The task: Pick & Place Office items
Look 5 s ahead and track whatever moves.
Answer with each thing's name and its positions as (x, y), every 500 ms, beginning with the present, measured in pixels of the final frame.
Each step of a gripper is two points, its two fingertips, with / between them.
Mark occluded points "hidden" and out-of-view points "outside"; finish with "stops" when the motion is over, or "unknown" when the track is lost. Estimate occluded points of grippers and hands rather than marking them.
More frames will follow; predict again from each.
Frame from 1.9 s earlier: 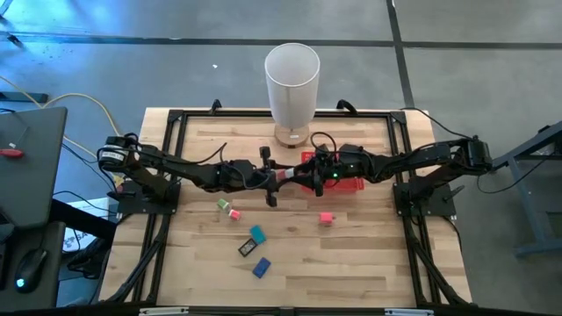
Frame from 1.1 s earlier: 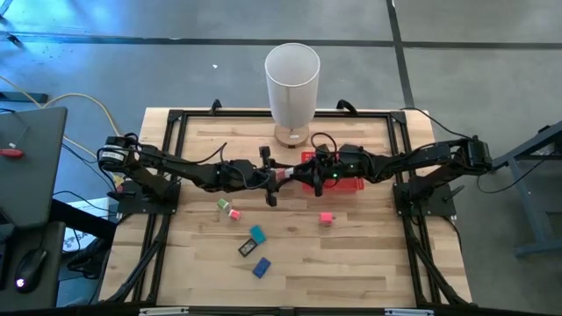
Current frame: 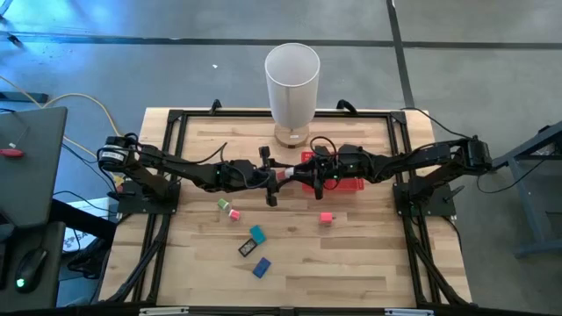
small bottle with black cap: (291, 172) (291, 172) (291, 172) (291, 172) (292, 172) (293, 175) (301, 176) (316, 171) (330, 166) (339, 162) hidden
robot's right gripper: (290, 175)/(291, 170) (290, 176)/(291, 170) (291, 176)/(291, 170) (291, 176)/(291, 170) (291, 177)/(292, 171) (293, 178)/(294, 172) (299, 180)/(301, 174) (320, 173)/(322, 167) (332, 169)/(335, 163) (340, 165)/(344, 159) (339, 170)/(342, 164)

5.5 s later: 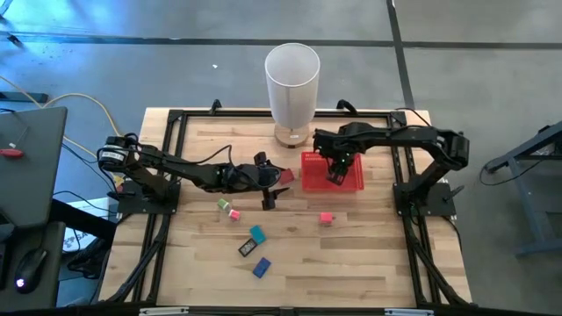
robot's left gripper: (286, 170)/(289, 187) (286, 170)/(289, 187) (286, 170)/(290, 187) (286, 170)/(290, 187) (286, 170)/(290, 187) (286, 170)/(289, 187) (273, 168)/(276, 186) (249, 181)/(252, 197) (238, 201)/(242, 218) (232, 209)/(236, 226) (229, 231)/(234, 247)
robot's right gripper: (339, 169)/(342, 164) (344, 169)/(347, 164) (339, 171)/(341, 165) (338, 176)/(342, 167) (342, 175)/(346, 165) (343, 169)/(348, 159) (348, 164)/(355, 155) (342, 168)/(349, 159) (322, 181)/(326, 171) (311, 198)/(314, 186) (300, 218)/(300, 206)

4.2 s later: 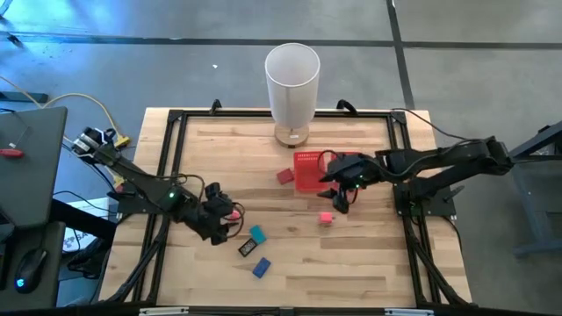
robot's left gripper: (235, 205)/(238, 222) (229, 216)/(234, 233) (231, 241)/(237, 257) (236, 251)/(241, 268) (236, 253)/(241, 268) (237, 252)/(242, 268) (237, 251)/(242, 268) (239, 249)/(244, 266) (242, 246)/(247, 262) (246, 239)/(252, 254) (248, 236)/(254, 252)
robot's right gripper: (316, 193)/(318, 181) (308, 204)/(310, 192) (298, 223)/(297, 210) (300, 236)/(298, 223) (299, 235)/(298, 222) (299, 235)/(298, 222) (299, 236)/(297, 222) (296, 242)/(294, 228) (296, 245)/(294, 232) stops

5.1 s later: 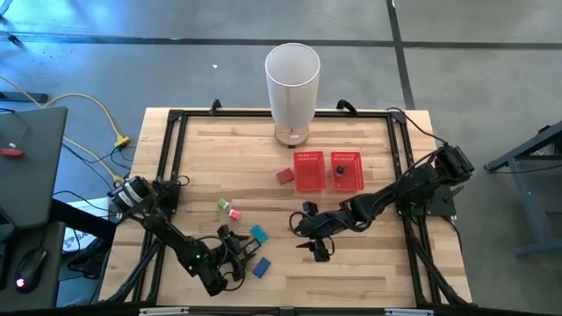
robot's left gripper: (248, 236)/(254, 252) (248, 236)/(254, 251) (248, 236)/(255, 251) (249, 237)/(255, 252) (250, 240)/(254, 249) (251, 241)/(254, 249) (251, 242)/(254, 250) (252, 244)/(255, 252) (253, 246)/(255, 254) (255, 247)/(257, 255) (260, 245)/(262, 253)

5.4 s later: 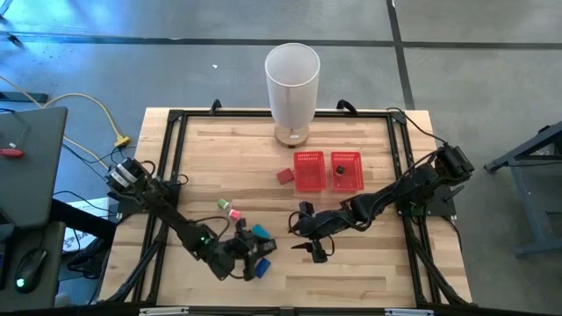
black stamp pad: (267, 247) (277, 241) stops
robot's left gripper: (270, 242)/(272, 251) (280, 237)/(282, 247) stops

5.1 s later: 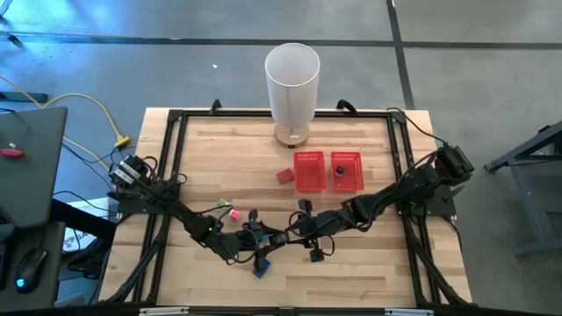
black stamp pad: (279, 238) (280, 239) (285, 239) (293, 221) (302, 202) (308, 184) (312, 165) hidden hidden hidden hidden
robot's left gripper: (283, 235)/(285, 246) (283, 233)/(285, 248) (282, 234)/(284, 250) (281, 235)/(283, 251) (280, 238)/(282, 254) (279, 240)/(280, 256) stops
robot's right gripper: (287, 240)/(286, 232) (289, 242)/(287, 233) (294, 241)/(292, 232) (302, 225)/(303, 217) (306, 211)/(309, 203) (311, 188)/(315, 181) (314, 169)/(319, 164) (310, 170)/(315, 164) (309, 170)/(314, 166) stops

